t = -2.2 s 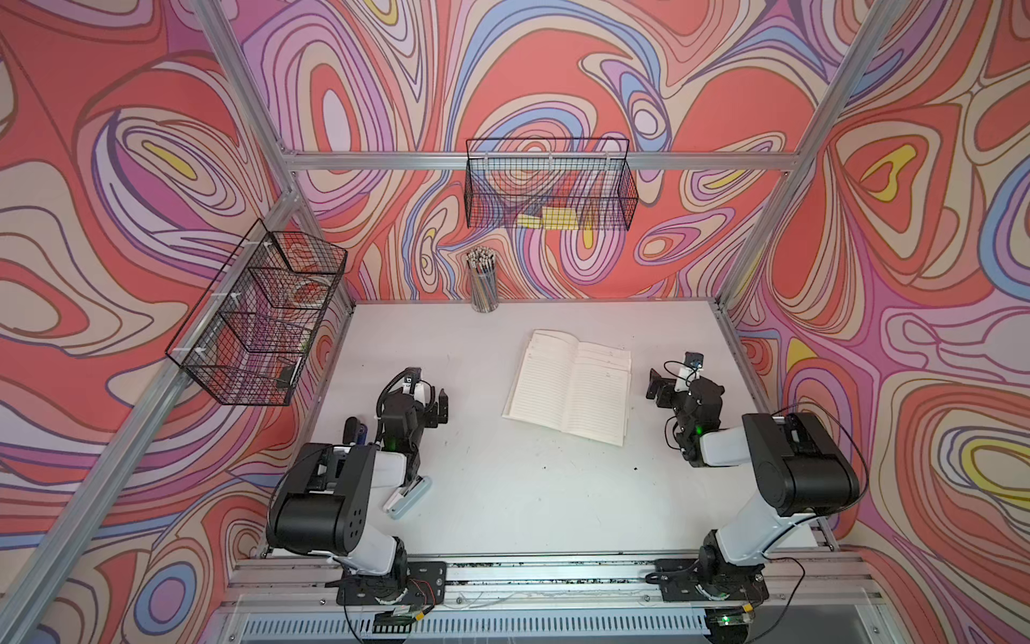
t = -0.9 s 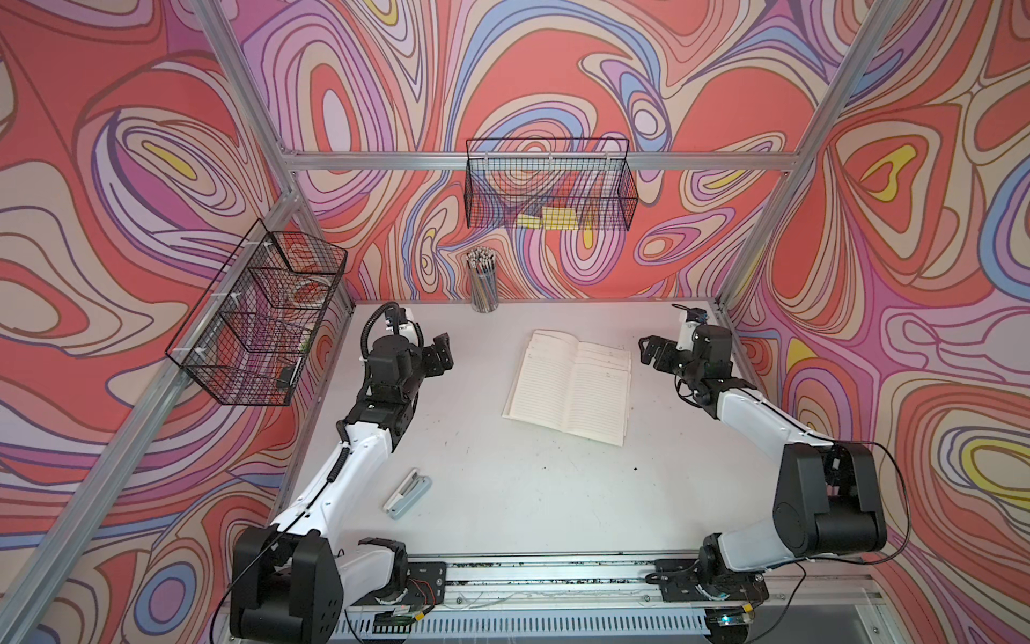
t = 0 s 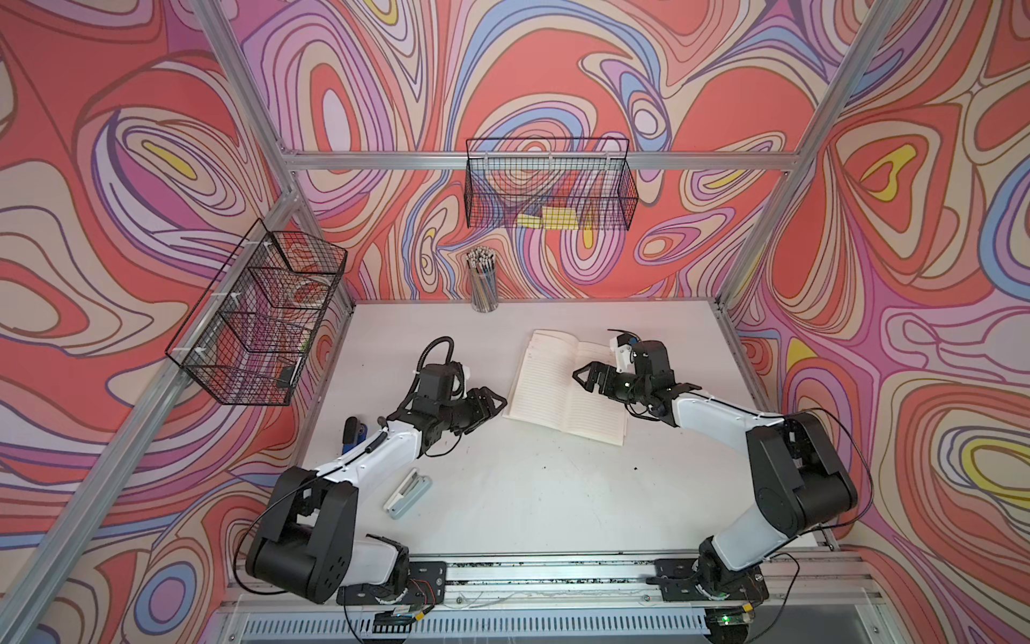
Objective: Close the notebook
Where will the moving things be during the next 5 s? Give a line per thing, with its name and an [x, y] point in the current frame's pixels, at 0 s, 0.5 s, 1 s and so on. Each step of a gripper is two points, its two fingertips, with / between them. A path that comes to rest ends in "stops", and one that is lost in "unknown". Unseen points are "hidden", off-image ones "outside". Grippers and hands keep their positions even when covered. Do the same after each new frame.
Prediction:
white and yellow notebook: [570, 388] [570, 388] [570, 388] [570, 388] [570, 388] [570, 388] [570, 388] [570, 388] [570, 388] [562, 390] [536, 394]
robot's left gripper: [490, 414]/[505, 403] [501, 421]/[516, 410] [509, 417]/[522, 407] [510, 433]/[520, 420] [517, 425]/[525, 414] [519, 419]/[527, 407] [514, 424]/[526, 406] [513, 419]/[523, 406] [521, 407]/[525, 402] [522, 402]/[522, 402] [500, 392]/[501, 391]

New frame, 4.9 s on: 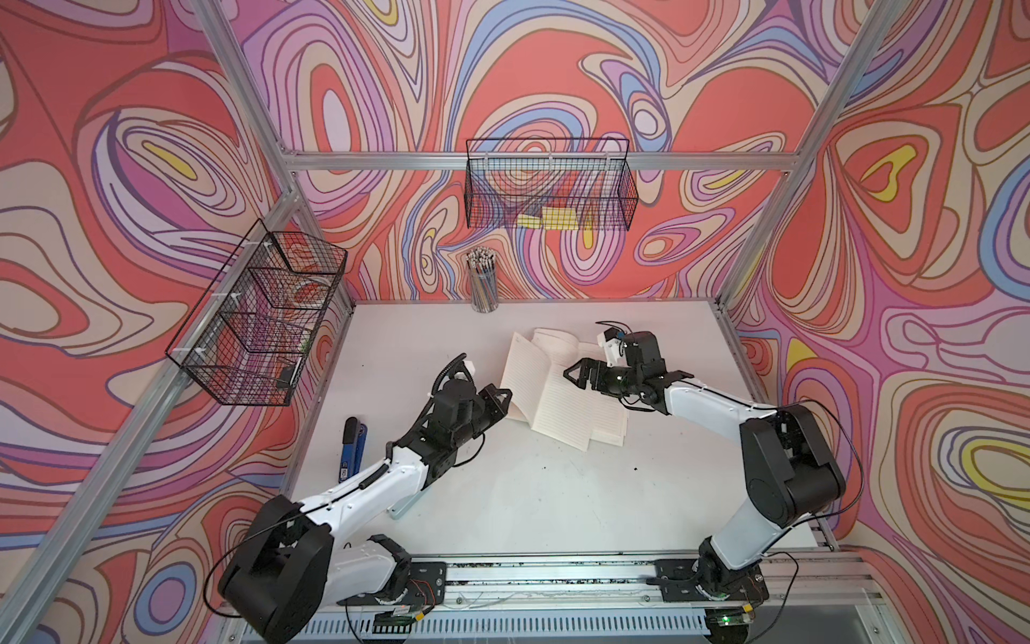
white and yellow notebook: [547, 393] [498, 402] [472, 420] [473, 421] [473, 422] [481, 419] stops
robot's left gripper: [510, 393]/[510, 392] [463, 407]/[464, 407] [440, 421]/[441, 420] [438, 424]/[439, 423] [439, 423]/[458, 416] [467, 421]/[485, 418] [479, 429]/[496, 427] [479, 436]/[496, 435] [484, 443]/[500, 441] [480, 437]/[497, 435] [473, 437]/[490, 434]
robot's right gripper: [565, 374]/[590, 381] [517, 373]/[541, 378] [491, 392]/[512, 399] [484, 404]/[506, 411] [484, 406]/[506, 413] [484, 406]/[505, 412] [483, 398]/[506, 404] [481, 374]/[505, 379] [477, 373]/[498, 380] [480, 392]/[501, 400] [480, 399]/[502, 407]

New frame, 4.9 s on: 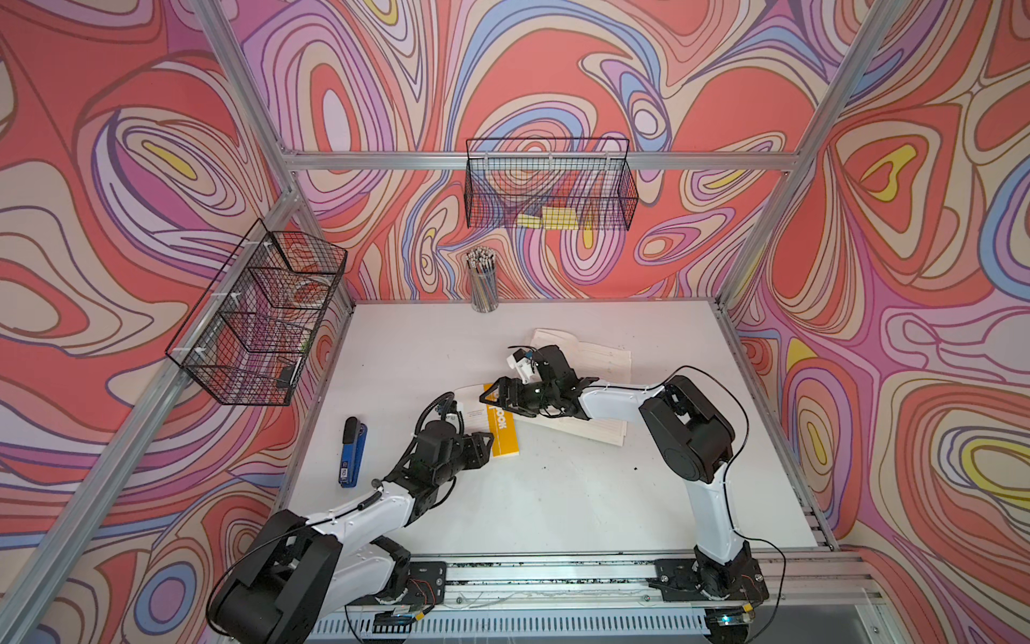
white and yellow notebook: [488, 423] [488, 425] [488, 425] [488, 425] [488, 422] [485, 410] [471, 369] [459, 347] [455, 356] [452, 363] [451, 364]
robot's left gripper: [474, 439]/[492, 436] [464, 432]/[480, 427] [454, 435]/[466, 428] [459, 431]/[467, 425] [468, 429]/[470, 427] [468, 417]/[468, 417] [455, 359]/[456, 359] [442, 345]/[443, 345] [440, 359]/[441, 358] [431, 368]/[433, 366] [419, 372]/[431, 364]
robot's right gripper: [480, 399]/[502, 407] [481, 404]/[504, 412] [481, 404]/[504, 412] [481, 404]/[504, 412] [481, 404]/[503, 412] [477, 395]/[500, 402] [499, 345]/[520, 350] [516, 358]/[538, 365] [517, 360]/[538, 367] stops

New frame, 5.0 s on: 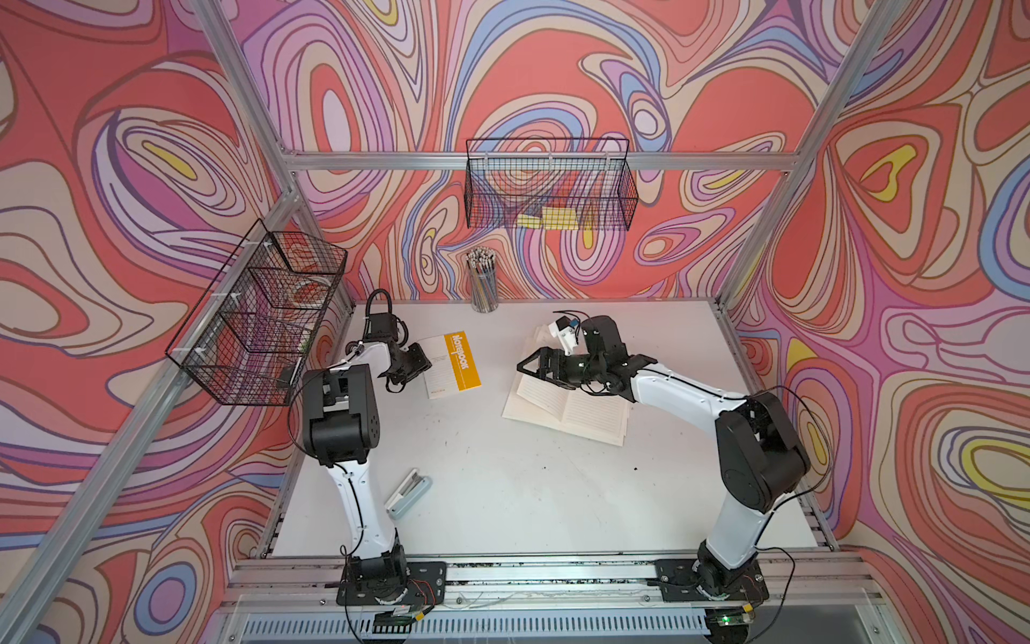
robot's left gripper: [419, 372]/[431, 364] [464, 355]/[477, 348] [479, 380]/[491, 372] [529, 385]/[541, 377] [556, 381]/[569, 374] [552, 386]/[565, 379] [540, 407]/[553, 400] [535, 415]/[548, 406] [535, 408]/[543, 402] [539, 403]/[540, 403] [529, 397]/[530, 397]
robot's right gripper: [518, 367]/[540, 375] [520, 368]/[542, 376] [534, 358]/[556, 367] [577, 363]/[599, 376] [586, 369]/[608, 382] [584, 373]/[605, 387] [584, 380]/[605, 394] [584, 380]/[605, 394] [584, 380]/[605, 394] [583, 380]/[604, 394] [573, 363]/[594, 375]

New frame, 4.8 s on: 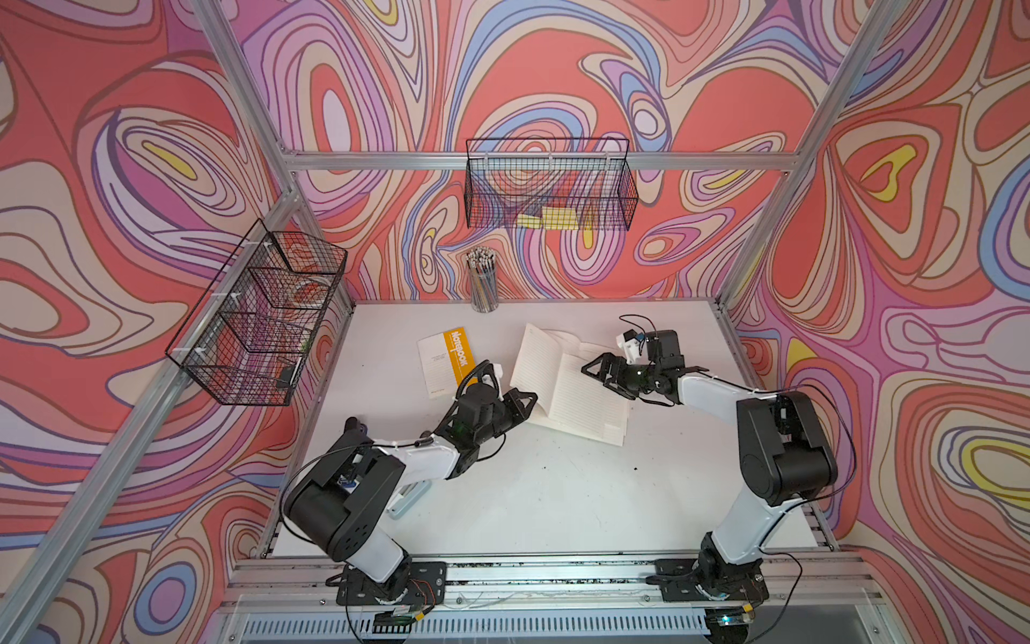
white and yellow notebook: [565, 383] [541, 399] [515, 407] [513, 409] [514, 409] [519, 410] [524, 411] [528, 411] stops
robot's left gripper: [535, 397]/[536, 397] [511, 421]/[511, 421] [488, 429]/[488, 429] [486, 430]/[486, 430] [488, 431]/[488, 430] [498, 426]/[512, 422] [507, 424]/[520, 420] [517, 422]/[531, 419] [534, 419]/[549, 417] [541, 418]/[560, 416] [540, 429]/[559, 426]
robot's right gripper: [582, 370]/[603, 384] [536, 366]/[557, 375] [524, 384]/[546, 393] [519, 392]/[541, 402] [518, 395]/[539, 405] [518, 395]/[539, 405] [519, 393]/[541, 402] [522, 360]/[546, 366] stops

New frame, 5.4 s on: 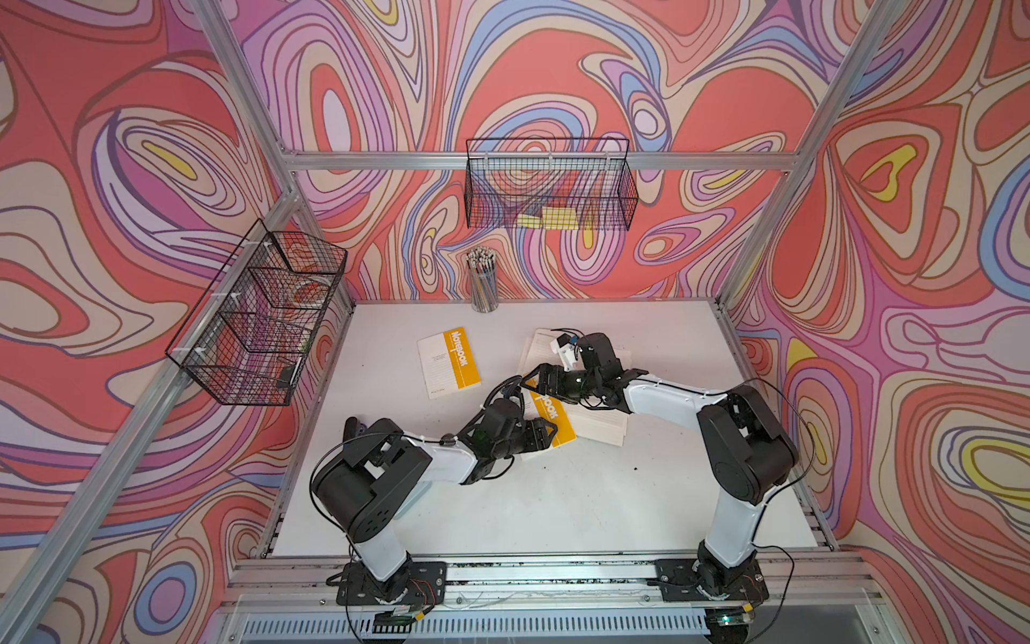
white and yellow notebook: [534, 417] [534, 417] [534, 417] [534, 417] [534, 417] [534, 417] [535, 416] [537, 416] [535, 398] [513, 366] [488, 361]
robot's left gripper: [538, 431]/[557, 428] [533, 430]/[552, 427] [514, 429]/[533, 425] [503, 431]/[514, 426] [507, 433]/[516, 427] [512, 431]/[518, 425] [518, 428]/[519, 426] [520, 428]/[521, 427] [526, 409]/[526, 408] [492, 387]/[493, 386] [461, 361]/[462, 361]
robot's right gripper: [520, 383]/[544, 390] [521, 391]/[545, 399] [523, 395]/[546, 403] [523, 395]/[546, 403] [523, 395]/[546, 403] [523, 396]/[546, 403] [523, 395]/[546, 403] [524, 391]/[547, 398] [526, 370]/[548, 376] [528, 371]/[551, 377] [540, 363]/[561, 369]

